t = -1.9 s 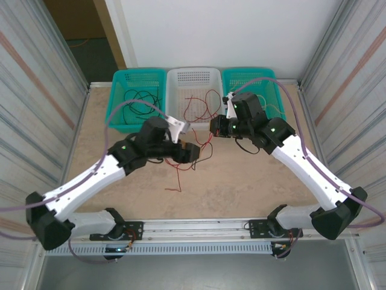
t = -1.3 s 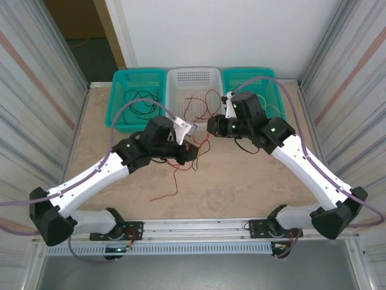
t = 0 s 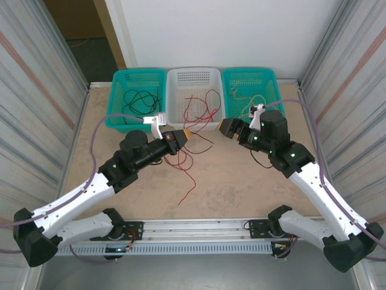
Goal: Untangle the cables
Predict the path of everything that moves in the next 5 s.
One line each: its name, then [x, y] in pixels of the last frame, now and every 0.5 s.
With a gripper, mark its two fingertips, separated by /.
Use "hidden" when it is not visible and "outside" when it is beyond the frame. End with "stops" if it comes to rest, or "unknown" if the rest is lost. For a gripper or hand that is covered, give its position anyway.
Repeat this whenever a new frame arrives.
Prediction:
long red cable: [194, 142] [194, 141] [182, 144] [171, 147] [170, 146] [169, 144] [169, 142] [171, 140] [172, 138] [176, 134] [184, 122]
black cable: [197, 143] [198, 145] [200, 153] [201, 160] [189, 155] [177, 150] [169, 147] stops
robot's left gripper: [189, 132]/[190, 132] [190, 128]/[191, 128] [191, 128]/[191, 128] [160, 118]/[160, 118] [130, 129]/[131, 129] [147, 126]/[147, 126] [159, 120]/[160, 120] [159, 119]/[160, 118] [161, 120]/[161, 120] [164, 127]/[166, 126] [174, 140]/[177, 138]
robot's right gripper: [220, 125]/[233, 132] [200, 126]/[211, 131] [196, 130]/[200, 131] [203, 147]/[204, 147] [225, 145]/[229, 146] [201, 143]/[214, 144] [190, 133]/[205, 131] [194, 129]/[205, 128] [199, 126]/[208, 125] [208, 120]/[208, 120] [213, 113]/[213, 113]

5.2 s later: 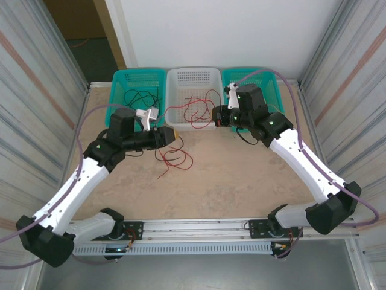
long red cable: [182, 123] [185, 105] [200, 48] [199, 65] [199, 81] [198, 80] [197, 85] [198, 95] stops
robot's left gripper: [172, 137]/[178, 136] [161, 137]/[168, 135] [151, 145]/[159, 142] [144, 157]/[151, 152] [144, 159]/[151, 154] [144, 160]/[150, 156] [144, 160]/[150, 156] [143, 161]/[152, 156] [144, 158]/[153, 152] [158, 159]/[165, 155] [172, 150]/[177, 147]
robot's right gripper: [213, 113]/[213, 113] [217, 93]/[218, 93] [227, 51]/[227, 51] [216, 81]/[216, 82] [217, 98]/[217, 98] [221, 93]/[222, 93] [219, 98]/[220, 98] [214, 97]/[219, 103] [216, 96]/[223, 101] [198, 153]/[206, 153] [194, 154]/[201, 154]

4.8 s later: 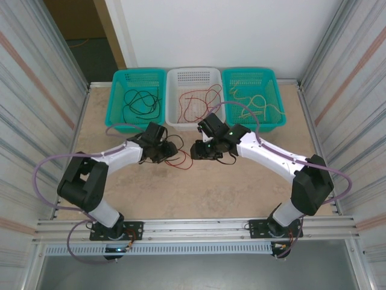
black cable: [169, 147] [169, 147] [170, 147] [177, 148] [174, 121] [156, 102] [139, 92] [138, 100] stops
looped red cable: [179, 159] [179, 159] [179, 159] [179, 159] [179, 159] [179, 159] [179, 159] [179, 159] [179, 158] [179, 152] [179, 146]
robot's left gripper: [168, 156]/[175, 152] [175, 150]/[178, 149] [176, 154]/[179, 152] [183, 150]/[183, 150] [174, 126]/[174, 126] [154, 104]/[154, 103] [142, 87]/[142, 86] [134, 90]/[144, 85] [126, 118]/[136, 114] [136, 139]/[143, 136] [147, 140]/[156, 138]
robot's right gripper: [193, 155]/[201, 155] [196, 151]/[203, 151] [199, 147]/[207, 147] [202, 145]/[208, 145] [209, 137]/[215, 138] [202, 143]/[209, 143] [193, 150]/[199, 150] [188, 149]/[196, 148] [186, 158]/[195, 154] [189, 159]/[195, 156] [195, 152]/[195, 152]

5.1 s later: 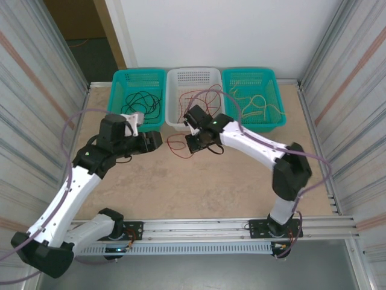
looped red cable: [179, 145] [177, 143] [178, 145] [179, 145] [180, 143] [181, 141] [178, 147] [182, 130] [191, 95] [194, 106] [194, 107]
robot's left gripper: [153, 140]/[163, 138] [159, 128]/[171, 129] [165, 135]/[174, 137] [170, 138]/[171, 138] [170, 133]/[170, 134] [170, 133]/[170, 133] [164, 128]/[164, 128] [162, 129]/[164, 130] [149, 132]/[166, 134] [145, 139]/[163, 140] [139, 136]/[159, 137]
robot's right gripper: [193, 146]/[193, 146] [193, 140]/[193, 140] [193, 142]/[193, 142] [194, 142]/[194, 141] [194, 142]/[206, 137] [199, 138]/[202, 137] [195, 151]/[196, 151] [201, 144]/[201, 143] [205, 91]/[205, 91] [201, 90]/[207, 92] [211, 92]/[228, 94]

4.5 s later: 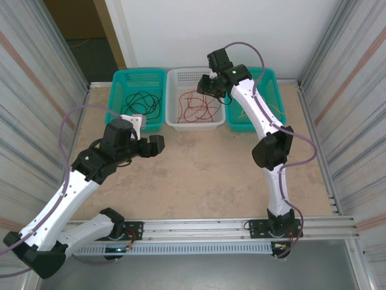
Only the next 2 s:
robot's left gripper: [145, 139]/[163, 140] [139, 136]/[158, 136] [116, 143]/[140, 142] [103, 151]/[125, 147] [103, 145]/[124, 140]
robot's right gripper: [201, 90]/[208, 92] [212, 92]/[228, 95] [257, 138]/[280, 145] [268, 134]/[289, 141] [263, 138]/[283, 142]

